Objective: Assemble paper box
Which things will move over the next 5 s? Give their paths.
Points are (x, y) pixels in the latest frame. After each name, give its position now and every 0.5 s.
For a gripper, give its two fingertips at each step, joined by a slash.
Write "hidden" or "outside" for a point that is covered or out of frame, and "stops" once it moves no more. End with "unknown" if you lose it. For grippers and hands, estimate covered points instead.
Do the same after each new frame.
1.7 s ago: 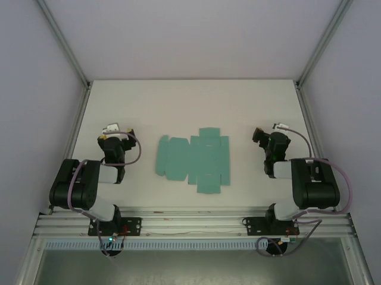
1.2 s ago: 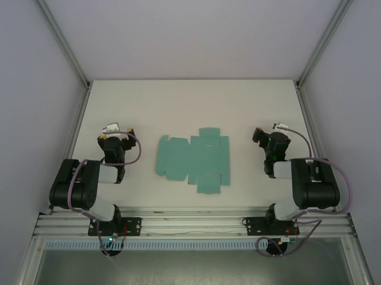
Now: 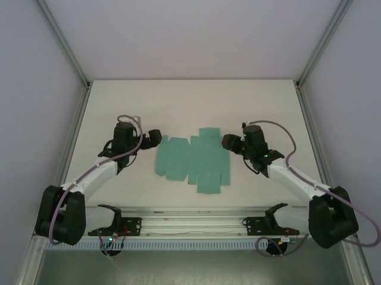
teal paper box: (195, 159) (195, 158) (194, 156) (195, 146) (199, 123) (196, 121) (199, 135) (197, 141) (191, 152) (190, 164) (190, 165)
robot's left gripper: (141, 134)/(159, 132) (152, 146)/(168, 144) (166, 148)/(172, 146) (171, 138)/(171, 138) (170, 115)/(170, 115) (165, 114)/(165, 114) (143, 122)/(158, 118) (140, 138)/(157, 134) (161, 130)/(175, 127) (168, 126)/(181, 122) (170, 127)/(176, 125)
robot's right gripper: (222, 139)/(234, 139) (218, 155)/(223, 155) (217, 152)/(221, 152) (219, 146)/(229, 148) (228, 129)/(239, 130) (229, 127)/(230, 127) (229, 132)/(229, 132) (221, 138)/(221, 138) (209, 137)/(209, 137) (200, 141)/(200, 141) (200, 137)/(200, 137)

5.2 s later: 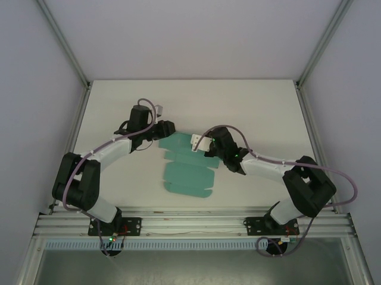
teal paper box: (190, 163) (190, 159) (188, 158) (186, 156) (186, 155) (186, 154) (185, 155) (186, 155) (188, 155) (190, 154) (192, 153)
robot's left gripper: (173, 128)/(177, 127) (180, 131)/(183, 130) (185, 128)/(188, 126) (158, 133)/(174, 130) (136, 150)/(154, 145) (147, 144)/(161, 141) (162, 145)/(172, 145) (170, 143)/(173, 143) (169, 142)/(172, 142) (148, 140)/(166, 140) (136, 139)/(155, 136)

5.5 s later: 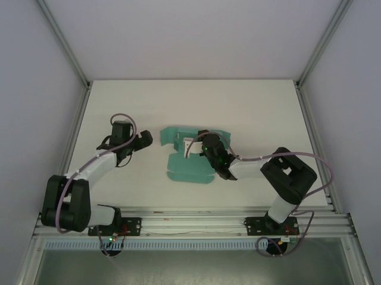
robot's left gripper: (130, 142)/(149, 136) (148, 132)/(163, 129) (168, 134)/(178, 135) (169, 140)/(179, 143) (177, 137)/(185, 141) (181, 136)/(187, 139) (182, 134)/(185, 135) (179, 137)/(187, 142) (180, 138)/(183, 139) (184, 135)/(185, 136) (188, 138)/(189, 138)
robot's right gripper: (196, 131)/(196, 131) (196, 131)/(196, 131) (197, 132)/(197, 132) (197, 132)/(197, 132) (197, 132)/(197, 132) (198, 133)/(198, 133) (198, 132)/(198, 132) (197, 135)/(197, 135) (196, 135)/(196, 135) (194, 142)/(195, 131) (201, 128)/(218, 111)

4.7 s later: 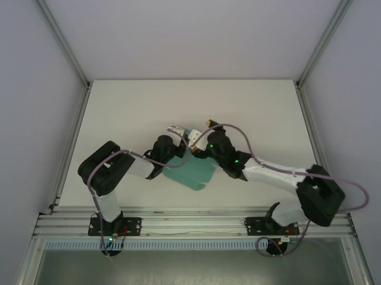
teal paper box: (194, 159) (196, 159) (195, 161) (194, 162) (193, 158) (192, 155) (190, 152) (188, 149) (187, 147) stops
robot's left gripper: (186, 136)/(187, 136) (189, 138)/(190, 138) (188, 139)/(191, 141) (182, 141)/(186, 144) (183, 136)/(184, 136) (181, 136)/(182, 136) (176, 132)/(177, 133) (179, 134)/(180, 135) (179, 130)/(180, 130) (177, 127)/(178, 127) (167, 131)/(168, 131)
robot's right gripper: (194, 144)/(201, 123) (198, 122)/(215, 107) (191, 135)/(204, 120) (187, 138)/(199, 122) (188, 137)/(203, 124) (195, 135)/(211, 124) (213, 145)/(227, 133) (210, 142)/(217, 135) (208, 140)/(209, 140) (207, 139)/(207, 139) (207, 141)/(220, 131)

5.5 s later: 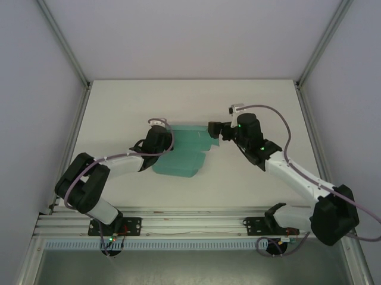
teal paper box: (184, 149) (186, 147) (189, 145) (191, 143) (190, 139) (190, 138) (191, 141) (190, 141) stops
robot's left gripper: (168, 134)/(169, 134) (170, 134)/(171, 134) (174, 131)/(175, 131) (176, 130)/(177, 130) (172, 126)/(173, 126) stops
robot's right gripper: (209, 125)/(228, 117) (201, 132)/(219, 125) (198, 127)/(218, 123) (203, 124)/(225, 121) (219, 133)/(240, 131) (217, 141)/(237, 139) (215, 138)/(235, 135) (205, 134)/(223, 130) (200, 135)/(214, 133) (211, 129)/(231, 124) (229, 125)/(242, 118)

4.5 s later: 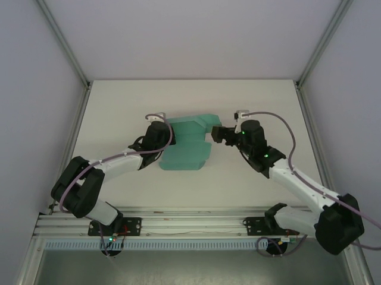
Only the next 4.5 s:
robot's right gripper: (212, 129)/(231, 124) (229, 125)/(242, 118) (220, 130)/(226, 123) (209, 138)/(213, 131) (203, 129)/(208, 124) (211, 131)/(221, 121) (209, 143)/(215, 133) (199, 138)/(204, 130) (200, 126)/(201, 126) (207, 117)/(207, 117)

